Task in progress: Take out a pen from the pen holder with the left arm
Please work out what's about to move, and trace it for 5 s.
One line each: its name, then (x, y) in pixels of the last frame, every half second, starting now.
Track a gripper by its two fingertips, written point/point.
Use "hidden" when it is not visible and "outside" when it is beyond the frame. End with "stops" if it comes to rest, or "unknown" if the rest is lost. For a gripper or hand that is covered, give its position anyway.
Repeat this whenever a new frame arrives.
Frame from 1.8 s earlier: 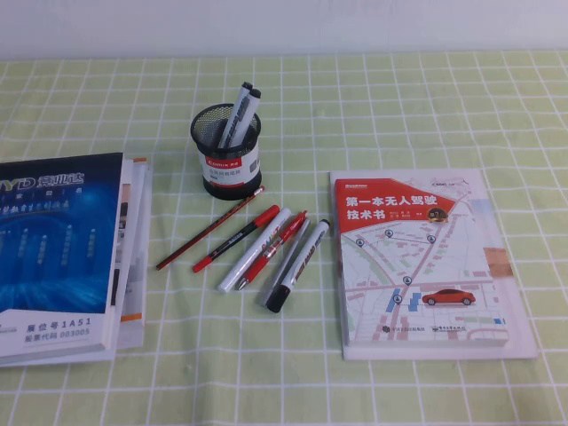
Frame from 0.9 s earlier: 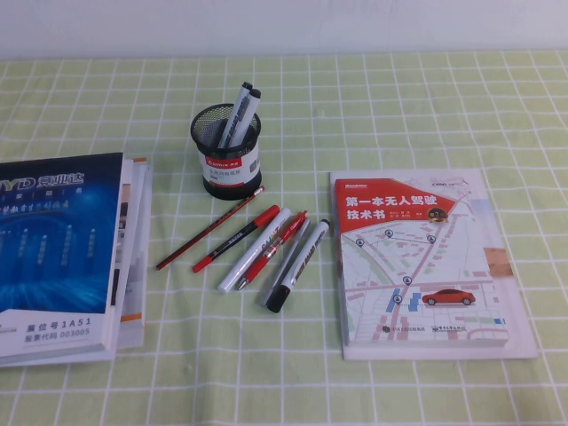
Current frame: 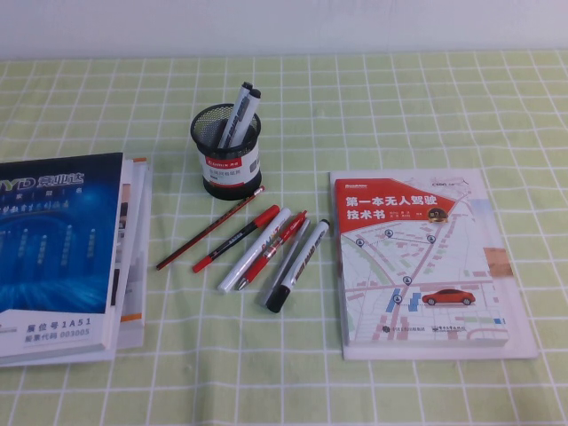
robot's left gripper: outside outside outside (13, 251)/(13, 251) (140, 203)/(140, 203) (204, 202)/(204, 202) (214, 132)/(221, 134) (239, 108)/(263, 119) (245, 98)/(268, 107) (243, 106)/(263, 114) (246, 106)/(266, 114)

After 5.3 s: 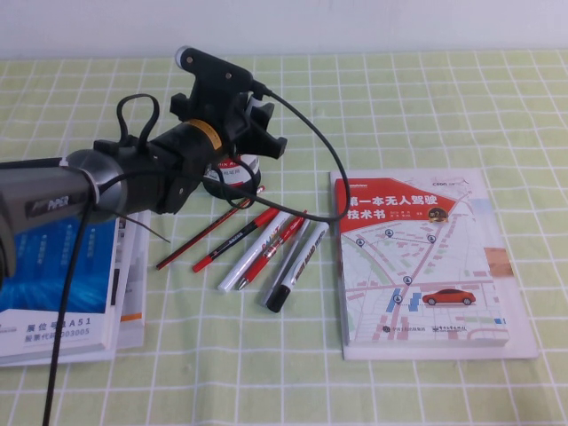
white marker with black cap: (239, 136) (237, 138) (235, 139) (220, 98) (185, 144) (170, 230) (193, 249) (223, 242) (233, 253) stops
robot's left gripper: (248, 102)/(268, 110) (251, 108)/(267, 115) (251, 109)/(259, 113) (237, 55)/(247, 59) (197, 64)/(208, 68) (203, 192)/(212, 197) (228, 218)/(236, 223) (256, 210)/(263, 214) (262, 227)/(269, 231) (259, 224)/(272, 232) (249, 200)/(275, 216)

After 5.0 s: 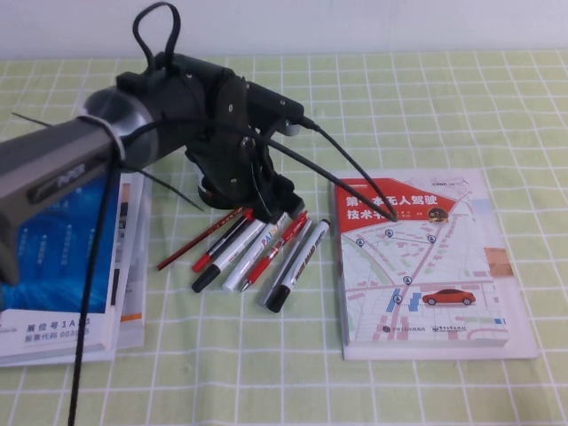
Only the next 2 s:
robot's left gripper: (249, 200)/(275, 216) (230, 227)/(230, 227) (164, 273)/(164, 273) (158, 246)/(158, 246) outside

